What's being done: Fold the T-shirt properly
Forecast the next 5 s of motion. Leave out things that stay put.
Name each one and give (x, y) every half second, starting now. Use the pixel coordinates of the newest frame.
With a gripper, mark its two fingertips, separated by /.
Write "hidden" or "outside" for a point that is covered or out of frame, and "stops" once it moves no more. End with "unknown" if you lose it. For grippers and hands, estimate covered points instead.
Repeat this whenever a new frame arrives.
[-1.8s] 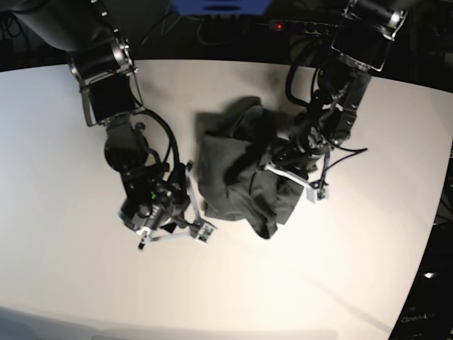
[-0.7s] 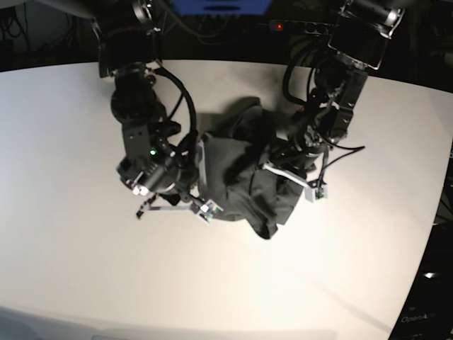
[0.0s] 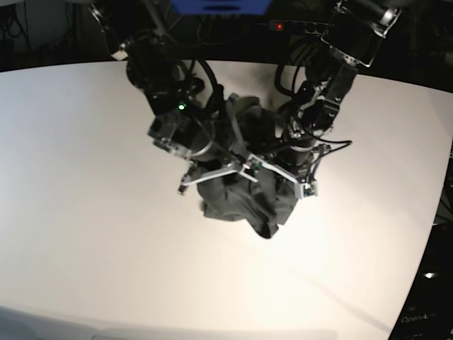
dark grey T-shirt: (245, 166) (245, 166) (246, 164) (252, 162) (254, 165) (244, 176) (198, 193) (154, 194) (135, 187) (129, 184) (130, 184)
robot's left gripper: (284, 164)/(283, 164) (286, 163)/(285, 163) (283, 162)/(282, 162) (280, 151)/(279, 151) (294, 156)/(292, 157) (311, 162)/(310, 163) (316, 154)/(315, 155) stops
robot's right gripper: (227, 150)/(226, 152) (240, 141)/(239, 142) (224, 142)/(224, 143) (229, 141)/(228, 143) (227, 153)/(226, 154) (201, 173)/(201, 174) (156, 185)/(155, 186) (119, 184)/(118, 185) (107, 188)/(106, 189) (128, 190)/(127, 191) (152, 170)/(151, 171)

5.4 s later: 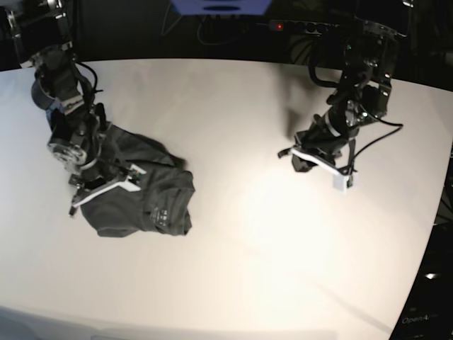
robot's left gripper: (298, 168)/(297, 168) (222, 204)/(221, 203) (193, 237)/(191, 237) (167, 228)/(165, 228) (190, 215)/(188, 214) (195, 213)/(193, 213) (205, 239)/(204, 238) (182, 222)/(180, 221) (180, 221)/(179, 221) (196, 218)/(194, 217) (196, 217)/(194, 217)
robot's right gripper: (104, 186)/(103, 187) (84, 181)/(83, 182) (95, 183)/(95, 184) (97, 180)/(97, 181) (98, 180)/(98, 180) (63, 204)/(62, 205) (50, 199)/(49, 200) (54, 191)/(53, 191) (55, 185)/(54, 186) (50, 170)/(49, 170) (74, 148)/(73, 148)

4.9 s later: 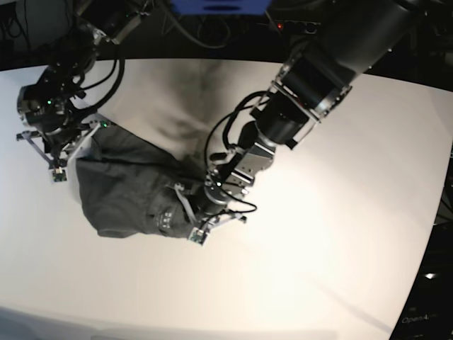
robot's right gripper: (74, 149)/(73, 149) (78, 144)/(66, 145) (92, 144)/(79, 144) (107, 137)/(94, 137) (113, 132)/(100, 132) (114, 139)/(111, 139) (118, 146)/(115, 147) (120, 165)/(118, 165) (116, 165)/(108, 167) (111, 147)/(97, 151) (104, 137)/(88, 142)

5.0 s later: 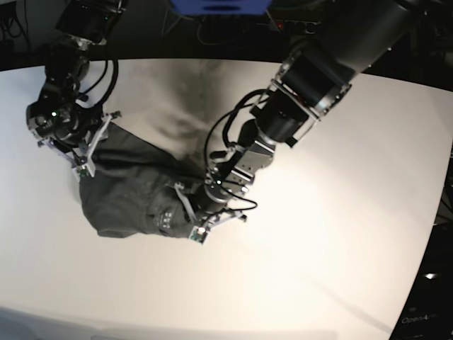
dark grey T-shirt: (132, 185) (132, 185) (132, 185) (135, 190) (138, 193) stops
robot's right gripper: (104, 137)/(88, 142) (109, 127)/(93, 132) (102, 130)/(101, 130) (86, 161)/(84, 162) (113, 185)/(112, 186) (119, 204)/(117, 205) (130, 199)/(122, 206) (136, 194)/(118, 210) (152, 208)/(136, 227) (125, 200)/(125, 200) (125, 202)/(124, 203)

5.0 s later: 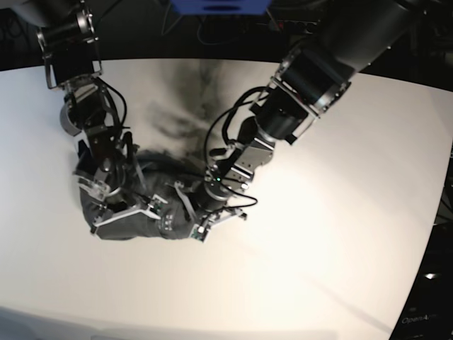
robot's right gripper: (126, 202)/(125, 202) (123, 196)/(122, 196) (131, 183)/(130, 183) (121, 197)/(121, 197) (83, 237)/(83, 238) (74, 241)/(73, 241) (82, 229)/(81, 230) (98, 236)/(98, 236) (107, 222)/(107, 222) (105, 221)/(104, 221) (103, 231)/(102, 231)

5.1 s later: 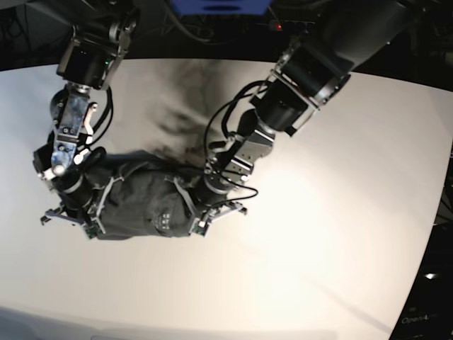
dark grey T-shirt: (135, 195) (134, 195) (134, 195) (134, 195) (133, 196) (132, 197) (126, 187) (119, 175) (129, 164) (134, 160) (133, 159)
robot's left gripper: (196, 206)/(194, 205) (202, 189)/(201, 188) (212, 176)/(211, 176) (189, 173)/(188, 172) (165, 165)/(163, 165) (165, 171)/(163, 170) (181, 196)/(179, 195) (192, 214)/(191, 214) (190, 210)/(188, 209) stops
robot's right gripper: (97, 227)/(97, 227) (57, 198)/(57, 198) (53, 196)/(53, 196) (49, 208)/(48, 208) (61, 251)/(60, 251) (96, 243)/(96, 243) (86, 216)/(86, 216) (71, 170)/(70, 171) (92, 151)/(91, 151) (90, 142)/(90, 143) (93, 137)/(93, 137)

